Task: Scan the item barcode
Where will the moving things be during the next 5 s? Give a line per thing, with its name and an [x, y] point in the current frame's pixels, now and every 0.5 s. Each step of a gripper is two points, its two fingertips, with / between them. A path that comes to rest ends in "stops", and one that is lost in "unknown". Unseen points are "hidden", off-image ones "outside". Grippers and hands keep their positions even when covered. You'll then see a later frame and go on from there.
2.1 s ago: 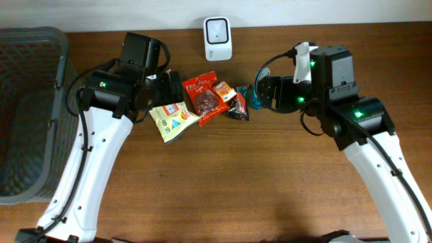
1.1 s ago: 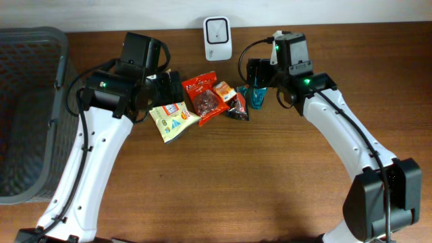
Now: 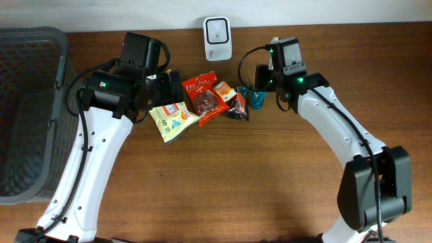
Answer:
teal mouthwash bottle: [262, 90] [260, 90] [259, 90] [265, 92] [276, 96] [288, 101] [292, 102] [297, 104] [301, 106] [290, 92] [223, 44]
robot's right gripper: [257, 74]/[272, 74] [257, 80]/[278, 80] [252, 80]/[282, 80] [256, 74]/[275, 74] [278, 75]/[287, 75] [296, 92]/[308, 95] [289, 138]/[307, 141] [292, 80]/[319, 89] [296, 96]/[322, 107] [283, 86]/[299, 92] [216, 41]/[234, 41]

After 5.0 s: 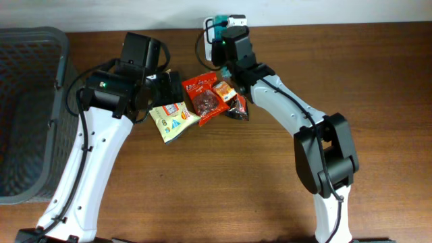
teal mouthwash bottle: [223, 44] [231, 40] [296, 55] [402, 96] [425, 128] [429, 143] stops
black and red packet: [239, 103] [239, 103] [239, 103] [239, 103] [239, 103] [239, 103] [239, 103] [239, 103] [240, 104] [241, 100] [242, 94]
robot's right gripper: [216, 41]/[234, 41] [215, 32]/[231, 32] [311, 25]/[327, 32] [408, 87]/[420, 100] outside outside [284, 66]/[301, 74] [230, 99]/[245, 98] [239, 101]/[249, 100] [246, 103]/[249, 103] [233, 58]/[234, 58]

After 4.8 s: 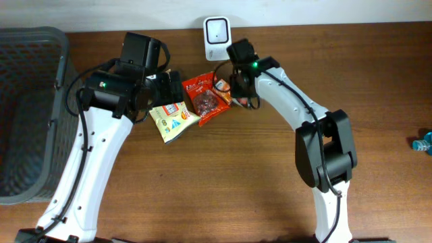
black and red packet: [242, 94] hidden hidden hidden [426, 119] stops
small orange packet: [225, 91] [225, 91] [225, 91] [225, 91] [225, 91] [225, 91] [225, 91] [225, 91] [226, 82] [230, 61] [232, 37]
robot's right gripper: [244, 90]/[244, 90] [223, 35]/[223, 35] [254, 30]/[254, 30] [429, 86]/[429, 86] outside [380, 39]/[405, 63] [239, 71]/[269, 77] [224, 84]/[244, 79] [228, 90]/[229, 90] [244, 71]/[244, 71] [238, 37]/[238, 37]

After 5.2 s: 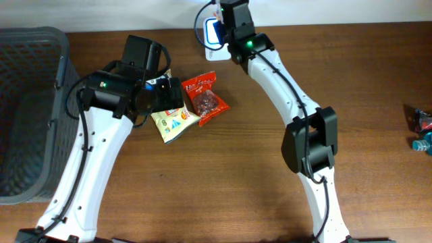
small orange packet: [220, 15] hidden hidden hidden [425, 105] stops
red snack pouch: [205, 98] [205, 98] [205, 98] [205, 98] [205, 98] [205, 98] [217, 98] [240, 98] [242, 98] [243, 92] [233, 63]
robot's right gripper: [229, 17]/[229, 17] [222, 22]/[222, 21] [382, 54]/[382, 54] outside [356, 68]/[380, 84] [210, 82]/[226, 79] [216, 98]/[218, 97] [250, 102]/[269, 98] [229, 98]/[245, 97] [240, 100]/[248, 99] [237, 78]/[238, 78]

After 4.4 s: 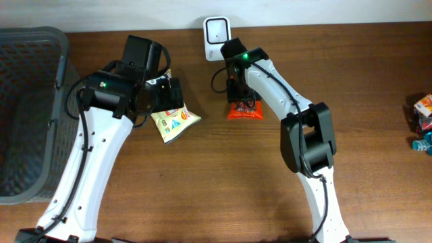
red snack pouch: [245, 97] [235, 69] [224, 40] [237, 17] [340, 11] [426, 92] [421, 126] hidden [421, 126] stops
robot's left gripper: [136, 104]/[174, 97] [136, 104]/[174, 97] [136, 104]/[174, 97] [136, 104]/[174, 97] [136, 104]/[174, 97] [136, 104]/[174, 97] [136, 104]/[174, 97] [136, 104]/[174, 97] [139, 96]/[176, 89] [166, 97]/[189, 90] [187, 111]/[187, 111]
robot's right gripper: [236, 100]/[251, 99] [239, 81]/[239, 81] [228, 23]/[229, 23] [220, 11]/[221, 11] [319, 24]/[319, 24] outside [429, 81]/outside [265, 61]/[297, 65] [249, 75]/[280, 77] stops

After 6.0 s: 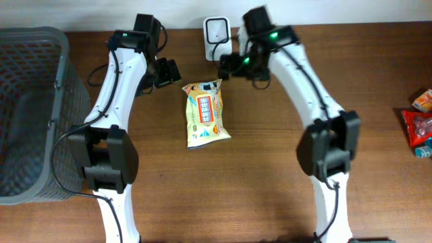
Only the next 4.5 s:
large yellow packet: [205, 113] [206, 113] [208, 113] [208, 113] [216, 108] [218, 107] [215, 111] [209, 118] [207, 119] [198, 122]
robot's left gripper: [143, 93]/[173, 82] [132, 97]/[162, 85] [146, 103]/[175, 93] [144, 104]/[174, 93] [145, 104]/[175, 94] [148, 103]/[176, 94] [147, 105]/[177, 95] [167, 108]/[167, 108] [184, 125]/[184, 125] [144, 113]/[175, 107]
robot's right gripper: [220, 75]/[247, 76] [219, 97]/[228, 97] [223, 83]/[241, 80] [219, 88]/[228, 89] [273, 119]/[273, 119] [233, 66]/[233, 66] [243, 94]/[243, 94] [249, 110]/[249, 110] [241, 117]/[241, 117] [279, 103]/[308, 109]

